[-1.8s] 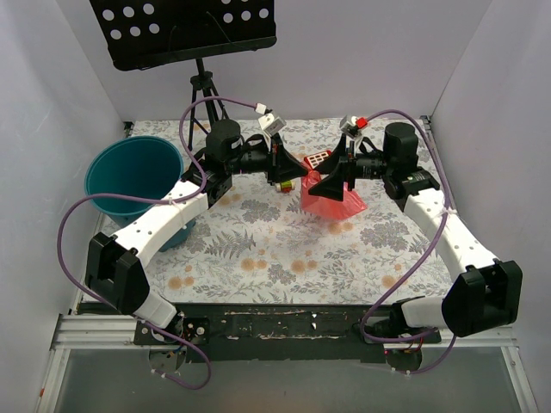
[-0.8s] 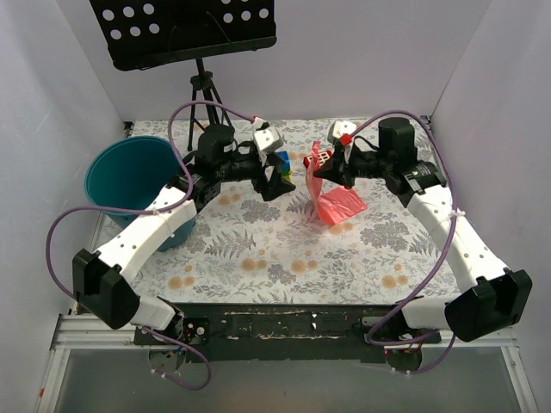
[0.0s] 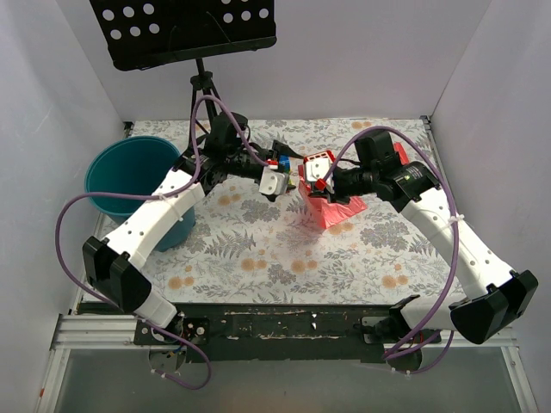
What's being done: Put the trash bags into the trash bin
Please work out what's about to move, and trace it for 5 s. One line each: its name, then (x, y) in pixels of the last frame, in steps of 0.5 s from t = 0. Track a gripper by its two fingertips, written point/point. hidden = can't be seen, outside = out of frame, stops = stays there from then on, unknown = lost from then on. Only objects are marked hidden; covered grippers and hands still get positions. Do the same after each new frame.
robot's left gripper: (304, 160)/(297, 187) (312, 186)/(311, 188) (302, 185)/(302, 187) (294, 184)/(294, 186) (293, 180)/(293, 182) (294, 178)/(293, 180) (294, 180)/(294, 181) (294, 175)/(293, 182) (272, 159)/(276, 181) (285, 172)/(286, 184) (291, 174)/(291, 176)
robot's right gripper: (308, 195)/(308, 195) (310, 196)/(310, 196) (316, 197)/(317, 193) (303, 190)/(305, 183) (304, 195)/(304, 185) (308, 190)/(307, 185) (305, 183)/(303, 181) (300, 180)/(300, 180) (302, 180)/(302, 180) (301, 178)/(301, 178) (297, 178)/(297, 178)

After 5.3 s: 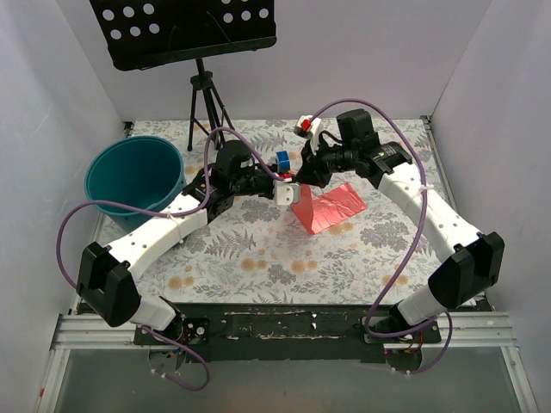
robot's left gripper: (295, 177)/(295, 178) (297, 175)/(297, 177) (299, 170)/(299, 172) (300, 172)/(300, 174) (300, 170)/(300, 172) (300, 168)/(300, 169) (299, 169)/(299, 171) (300, 167)/(300, 169) (304, 166)/(304, 167) stops
robot's right gripper: (293, 180)/(293, 180) (298, 181)/(298, 181) (293, 184)/(293, 184) (301, 175)/(301, 175) (303, 170)/(303, 170) (298, 174)/(298, 174) (297, 172)/(297, 172) (297, 171)/(297, 171) (298, 179)/(298, 179) (306, 166)/(306, 166) (304, 171)/(304, 171)

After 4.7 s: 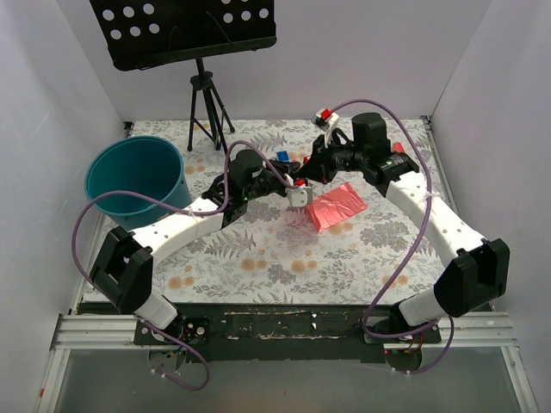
robot's left gripper: (300, 165)/(301, 166) (306, 163)/(306, 165) (303, 163)/(303, 165) (300, 159)/(301, 161) (300, 160)/(301, 162) (304, 165)/(304, 166) (304, 163)/(305, 165) (301, 152)/(302, 153) (300, 161)/(301, 163) (297, 158)/(298, 160) (296, 154)/(297, 155)
robot's right gripper: (295, 174)/(295, 174) (308, 168)/(308, 168) (313, 172)/(322, 155) (310, 176)/(319, 159) (297, 170)/(297, 170) (296, 168)/(296, 168) (298, 164)/(298, 164) (298, 171)/(298, 171) (295, 167)/(295, 167) (292, 169)/(292, 169) (288, 167)/(288, 167)

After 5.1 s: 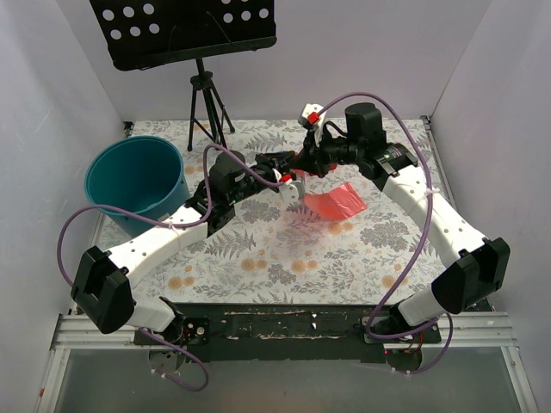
robot's left gripper: (295, 154)/(296, 155) (299, 156)/(299, 158) (297, 165)/(297, 166) (302, 161)/(302, 163) (301, 159)/(301, 161) (296, 147)/(297, 148) (261, 124)/(277, 141) (294, 161)/(299, 170) (301, 157)/(305, 166) (307, 156)/(311, 164) (309, 160)/(311, 165)
robot's right gripper: (289, 164)/(289, 164) (290, 169)/(290, 169) (299, 157)/(299, 157) (294, 160)/(294, 160) (293, 156)/(293, 156) (298, 154)/(298, 154) (303, 165)/(303, 165) (302, 163)/(302, 163) (303, 163)/(303, 163) (305, 164)/(305, 164) (306, 167)/(306, 167)

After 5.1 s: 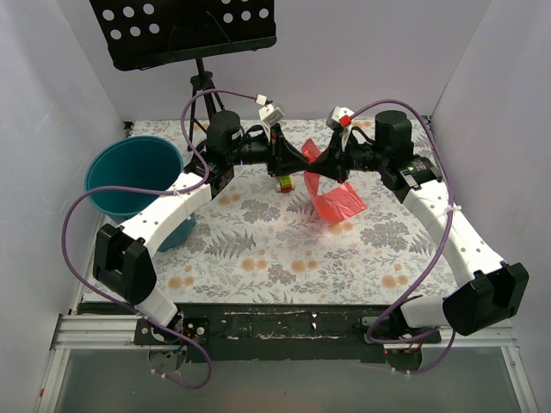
robot's left gripper: (310, 162)/(311, 165) (309, 162)/(310, 163) (302, 156)/(302, 157) (304, 161)/(305, 163) (307, 162)/(309, 167) (310, 160)/(311, 164) (311, 163)/(311, 164) (306, 162)/(307, 163) (305, 162)/(305, 164) stops
robot's right gripper: (306, 168)/(306, 168) (307, 169)/(307, 169) (308, 172)/(308, 172) (307, 172)/(307, 172) (306, 168)/(306, 168) (305, 169)/(305, 169) (306, 169)/(306, 169) (312, 182)/(312, 182) (309, 167)/(310, 166) (299, 167)/(301, 160) (301, 163)/(301, 163)

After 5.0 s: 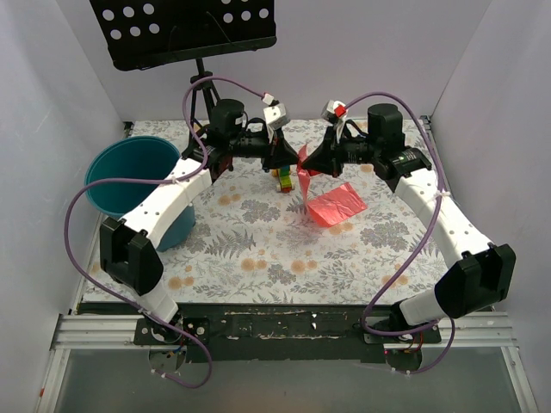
robot's right gripper: (301, 164)/(301, 164) (302, 168)/(306, 158) (296, 165)/(296, 165) (306, 162)/(306, 162) (309, 161)/(309, 161) (307, 162)/(307, 162) (306, 162)/(306, 162) (306, 162)/(306, 162) (306, 162)/(306, 162) (308, 155)/(310, 147) (310, 156)/(314, 147)

